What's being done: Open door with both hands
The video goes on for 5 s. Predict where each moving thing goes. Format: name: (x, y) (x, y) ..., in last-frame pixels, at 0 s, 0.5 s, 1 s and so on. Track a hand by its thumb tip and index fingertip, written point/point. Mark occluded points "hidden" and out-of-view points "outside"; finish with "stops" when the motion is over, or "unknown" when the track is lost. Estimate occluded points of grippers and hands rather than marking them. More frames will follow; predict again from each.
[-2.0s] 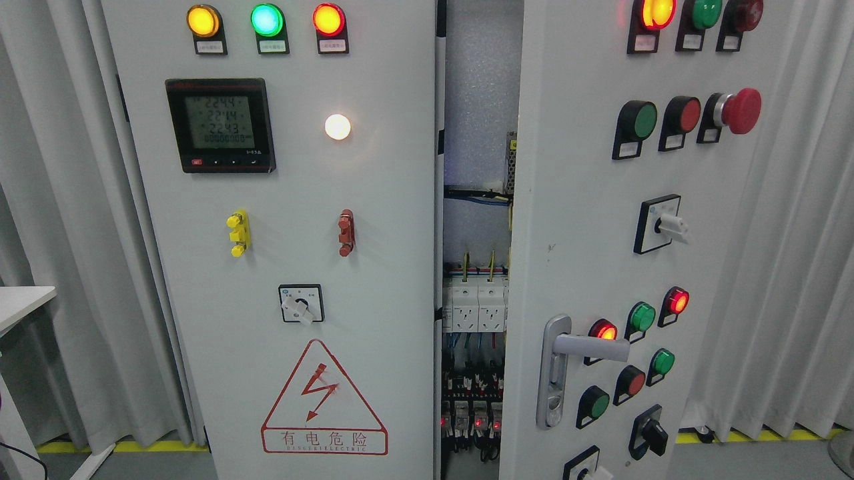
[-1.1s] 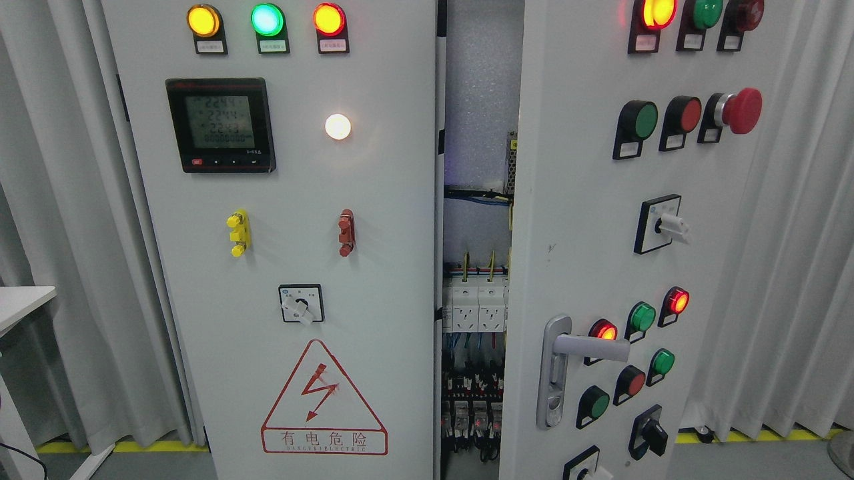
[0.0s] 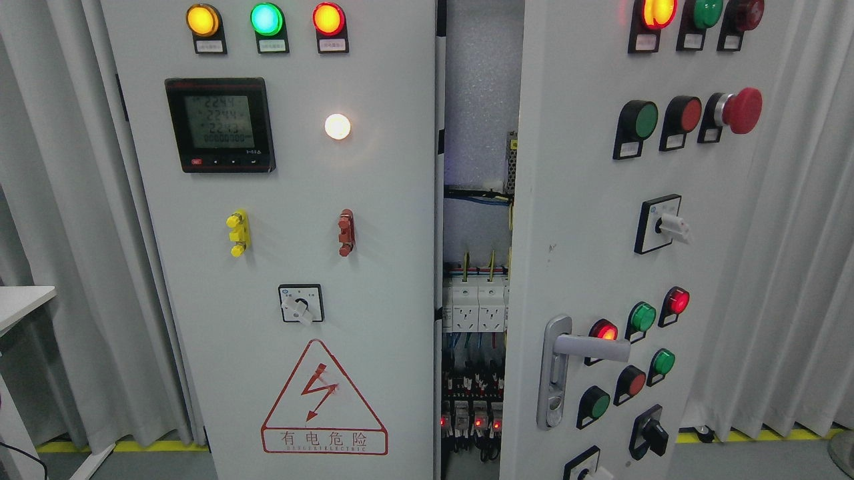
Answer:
grey cabinet door with handle and buttons: (627, 237) (627, 237) (627, 237) (627, 237) (627, 237) (627, 237) (627, 237) (627, 237) (632, 237) (646, 237) (659, 237)
left hand: outside outside outside (302, 249)/(400, 264) (327, 191)/(429, 206) (369, 166)/(467, 188) (401, 148)/(499, 178) (425, 132)/(527, 167) (458, 121)/(558, 160) (500, 121)/(598, 162) (547, 132)/(642, 172)

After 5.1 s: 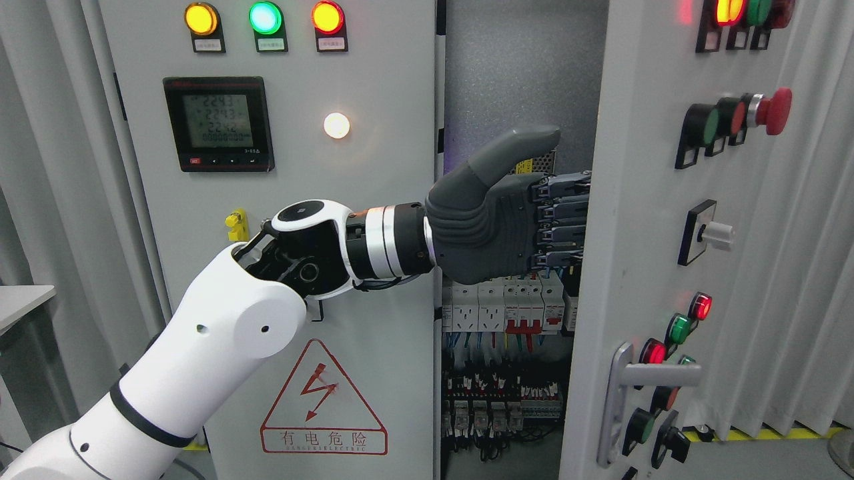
grey cabinet door with handle and buttons: (662, 237) (705, 240) (751, 242) (779, 246) (785, 246) (789, 247) (791, 247) stops
left hand: (558, 135)/(651, 175) (613, 131)/(716, 178) (678, 119)/(786, 176) (748, 118)/(837, 176) (813, 123)/(850, 178) (847, 128)/(853, 182) (853, 127)/(853, 182) (853, 138)/(853, 192) (853, 156)/(853, 210) (853, 172)/(853, 227) (853, 176)/(853, 227)

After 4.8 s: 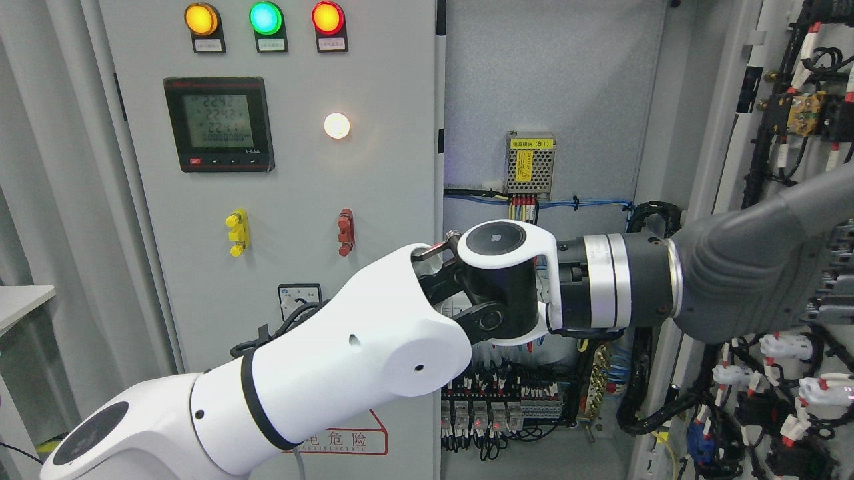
left hand: (853, 177)/(853, 232) (853, 175)/(853, 220) (677, 311)/(721, 332) (556, 460)/(610, 468) outside outside outside outside outside outside outside
right hand: outside outside outside outside outside outside outside outside (576, 448)/(523, 392) (551, 352)/(508, 309) (539, 266)/(491, 236)

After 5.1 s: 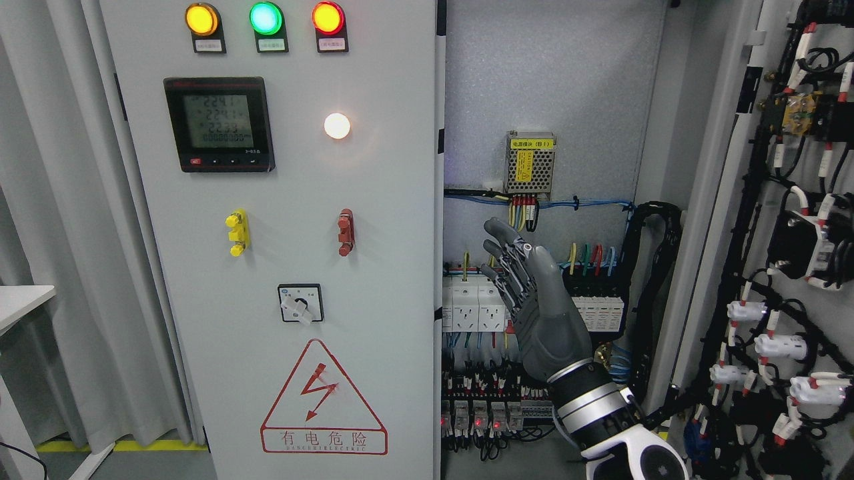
right hand: (538, 249)/(487, 223) (521, 228)/(470, 210) (505, 207)/(452, 198) (493, 194)/(439, 190) (487, 191)/(434, 188) (482, 188)/(428, 185) (483, 187)/(428, 183) (484, 187)/(428, 181) (488, 187)/(429, 181) (490, 188)/(430, 181) (495, 190)/(430, 183)

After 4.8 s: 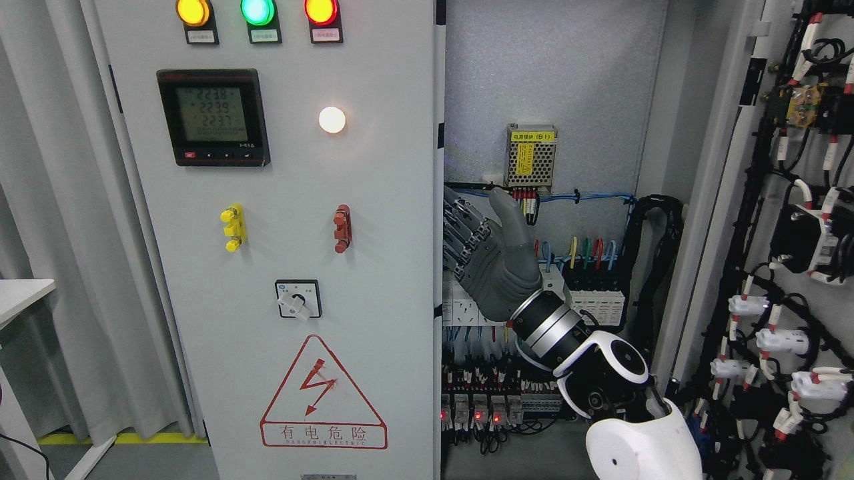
grey cabinet door with meter and warning sign: (294, 233) (292, 233) (284, 234) (238, 237) (146, 239) (96, 240) (92, 240) (92, 240) (92, 240) (87, 241) (81, 243)
right hand: (494, 189)/(431, 183) (496, 191)/(430, 183) (494, 193)/(427, 185) (494, 194)/(425, 186) (464, 223)/(392, 213) (422, 263)/(346, 252) (366, 312)/(282, 304) (307, 362)/(214, 357) (249, 412)/(145, 410) (212, 422)/(101, 424) (185, 435)/(74, 448)

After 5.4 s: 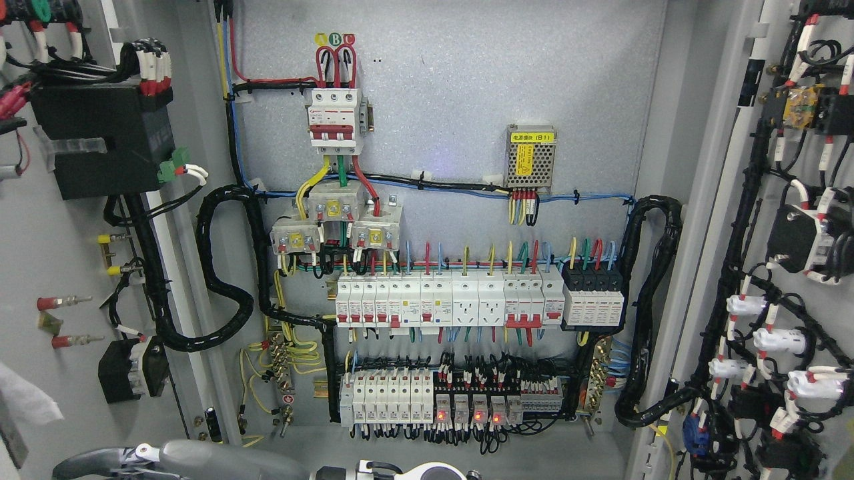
right hand: (164, 449)/(53, 471) (148, 449)/(48, 468) (136, 435)/(43, 457) (125, 427)/(36, 451) (116, 430)/(31, 457) (109, 436)/(26, 464) (111, 434)/(32, 458) (153, 404)/(73, 419) (257, 401)/(178, 386) (380, 438)/(307, 394) (458, 465)/(387, 409)

